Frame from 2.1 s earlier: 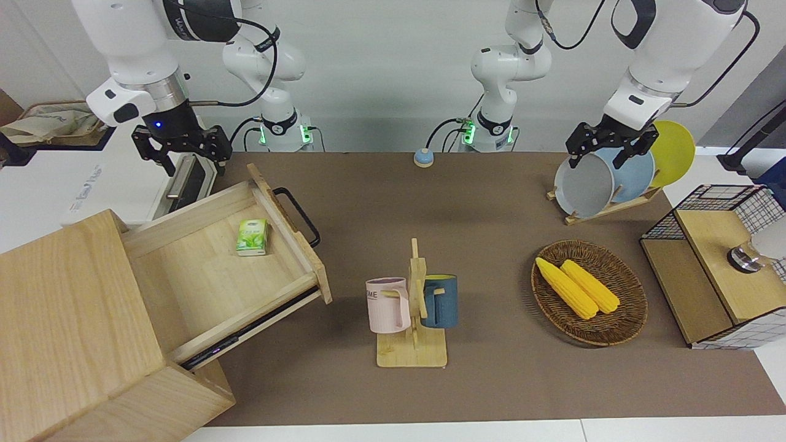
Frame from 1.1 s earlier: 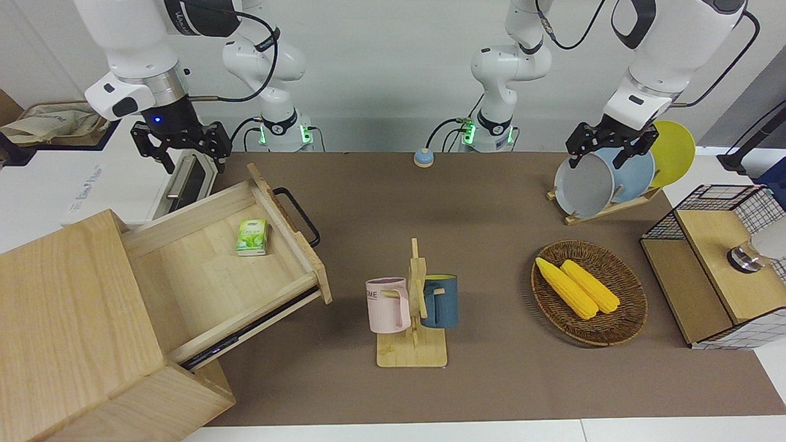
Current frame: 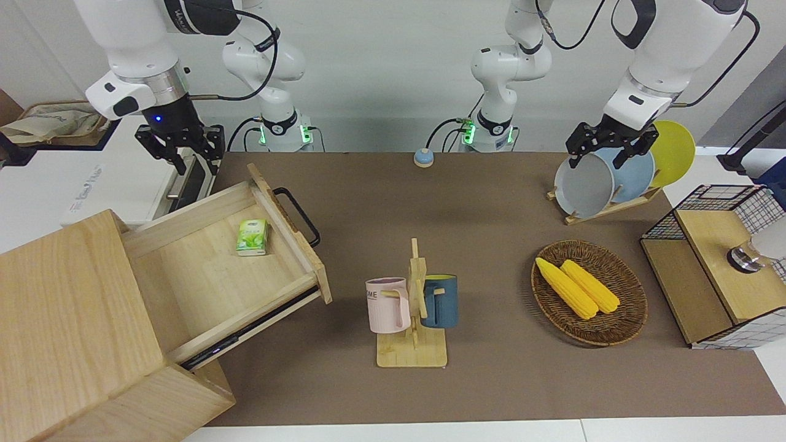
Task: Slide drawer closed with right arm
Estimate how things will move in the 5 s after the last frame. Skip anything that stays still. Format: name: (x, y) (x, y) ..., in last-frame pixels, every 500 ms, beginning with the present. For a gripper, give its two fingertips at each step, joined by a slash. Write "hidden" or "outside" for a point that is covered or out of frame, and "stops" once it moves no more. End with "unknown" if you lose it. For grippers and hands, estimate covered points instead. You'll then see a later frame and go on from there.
robot's right gripper: (185, 171)/(214, 171) (200, 169)/(201, 169) (200, 162)/(201, 162) (212, 140)/(213, 140) (235, 136)/(235, 136) (278, 131)/(278, 131) (305, 144)/(306, 144) (336, 163)/(337, 163) (352, 185)/(352, 185) (353, 197)/(354, 197) (339, 212)/(339, 213)

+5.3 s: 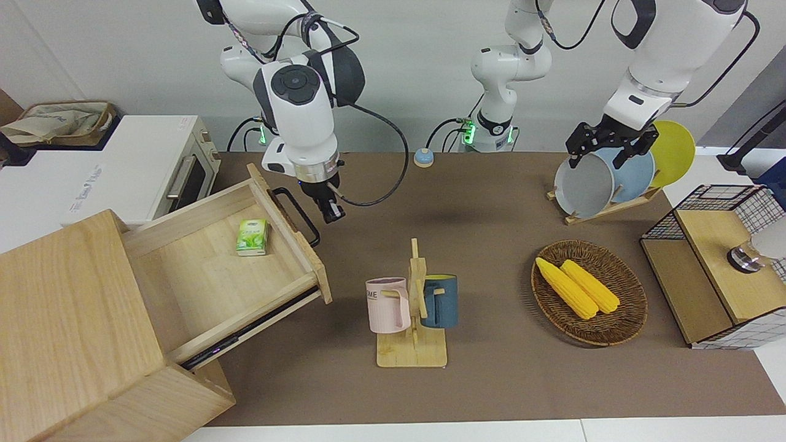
wooden drawer with black handle: (222, 266) (221, 267) (203, 277) (186, 286) (158, 301) (125, 319) (113, 326) (100, 333) (95, 336) stops
small green packet: (252, 237) (250, 238) (231, 247) (213, 255) (184, 269) (154, 285) hidden hidden hidden hidden hidden
robot's right gripper: (326, 221)/(326, 221) (312, 233)/(312, 233) (288, 243)/(288, 244) (255, 253)/(255, 253) (231, 261)/(231, 261) (208, 267)/(208, 268) (200, 270)/(200, 270) (196, 268)/(196, 268) (195, 267)/(196, 268) (195, 267)/(195, 268) (228, 263)/(228, 263)

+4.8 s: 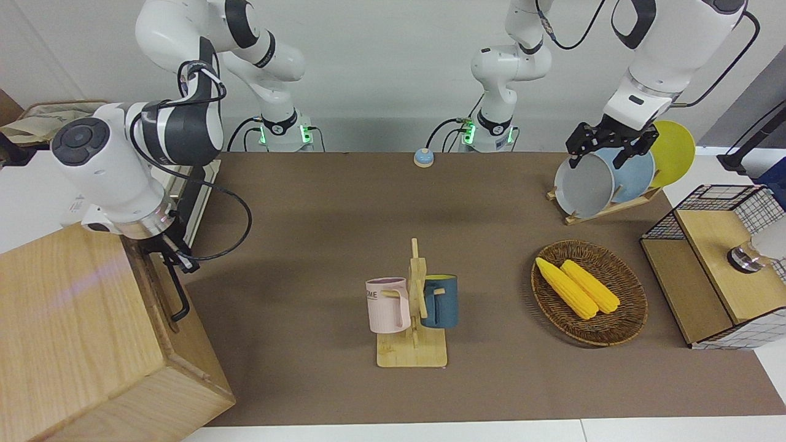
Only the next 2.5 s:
robot's right gripper: (211, 267)/(212, 267) (259, 235)/(259, 235) (238, 172)/(238, 172) (216, 171)/(232, 172) (190, 161)/(233, 166) (186, 166)/(230, 169)

